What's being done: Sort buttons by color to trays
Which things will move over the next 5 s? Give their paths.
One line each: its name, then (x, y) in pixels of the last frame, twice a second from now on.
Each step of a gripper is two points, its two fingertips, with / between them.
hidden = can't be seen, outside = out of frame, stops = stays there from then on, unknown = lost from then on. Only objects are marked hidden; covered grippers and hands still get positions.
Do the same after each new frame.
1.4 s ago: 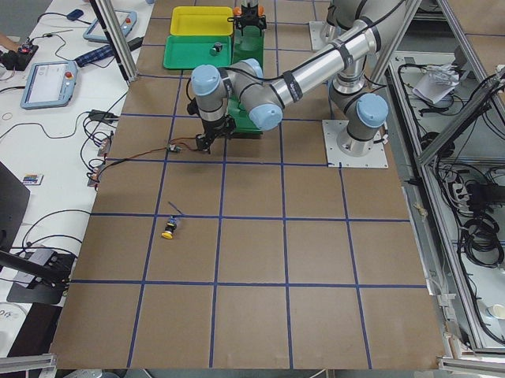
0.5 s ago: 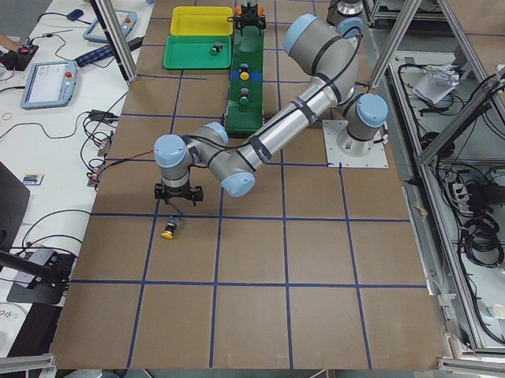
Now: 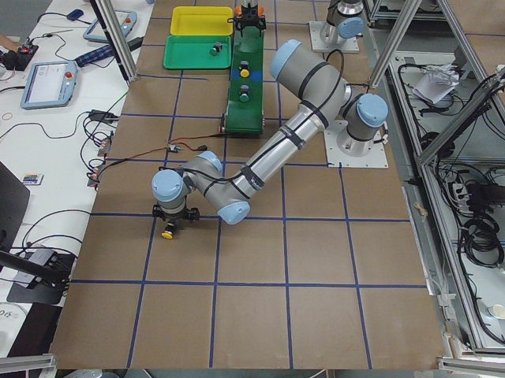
yellow push button: (170, 228) (175, 225) (179, 223) (189, 206) (211, 151) (229, 120) (244, 105) (249, 99) (249, 96) (250, 94) (250, 92)
green push button: (244, 94) (244, 91) (244, 89) (245, 87) hidden hidden hidden hidden hidden (245, 71) (245, 69)
robot's left gripper: (167, 218)/(191, 220) (168, 220)/(191, 222) (171, 218)/(185, 220) (183, 194)/(192, 193) (205, 141)/(213, 140) (230, 104)/(237, 103) (241, 95)/(248, 94) (240, 95)/(250, 93) (229, 82)/(248, 79) (222, 69)/(237, 59) (229, 72)/(237, 58)
robot's right gripper: (260, 37)/(243, 37) (260, 41)/(244, 42) (259, 50)/(241, 51) (256, 55)/(239, 55) (256, 56)/(239, 57) (251, 58)/(243, 59) (244, 53)/(236, 53) (227, 34)/(220, 34) (223, 23)/(216, 24) (230, 20)/(215, 22) (242, 27)/(226, 29)

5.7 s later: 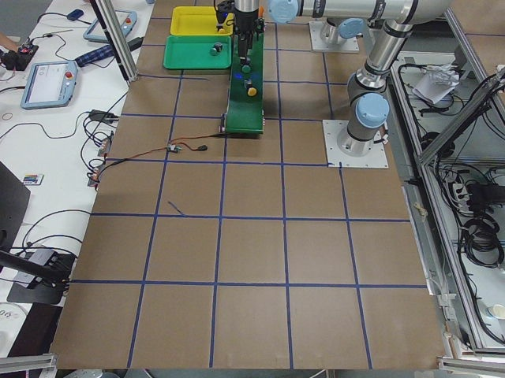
yellow push button: (250, 87) (250, 85) (250, 83) (250, 80) (250, 77) (251, 75) (251, 72) (251, 70) (251, 67) (251, 65) (251, 62)
green push button: (245, 65) (246, 63) (246, 61) hidden hidden hidden (217, 49) (218, 52) (220, 55) stops
robot's left gripper: (243, 64)/(249, 50) (242, 72)/(246, 57) (242, 73)/(245, 58) (243, 82)/(243, 68) (244, 82)/(243, 67) (240, 87)/(238, 70) (239, 83)/(237, 66) (239, 81)/(239, 64) (238, 83)/(237, 66) (238, 80)/(237, 64) (236, 77)/(235, 61)
robot's right gripper: (256, 41)/(240, 42) (260, 45)/(243, 46) (261, 48)/(244, 49) (258, 56)/(242, 55) (252, 56)/(244, 56) (233, 48)/(225, 47) (223, 43)/(215, 42) (234, 33)/(218, 33) (255, 26)/(240, 27) (260, 31)/(245, 31) (261, 33)/(245, 33)

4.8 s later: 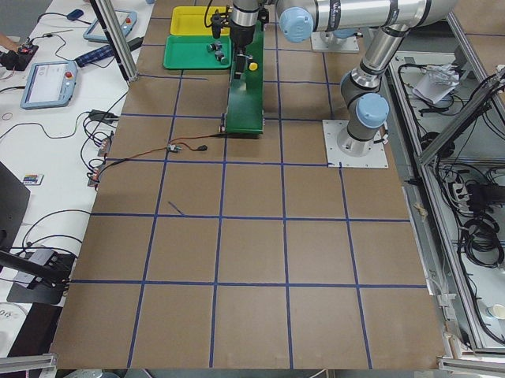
robot's right gripper: (261, 32)/(245, 32) (260, 35)/(244, 35) (256, 41)/(239, 42) (257, 49)/(241, 49) (258, 51)/(243, 51) (252, 52)/(246, 52) (231, 37)/(225, 36) (220, 24)/(213, 23) (223, 19)/(207, 18) (222, 8)/(206, 7) outside

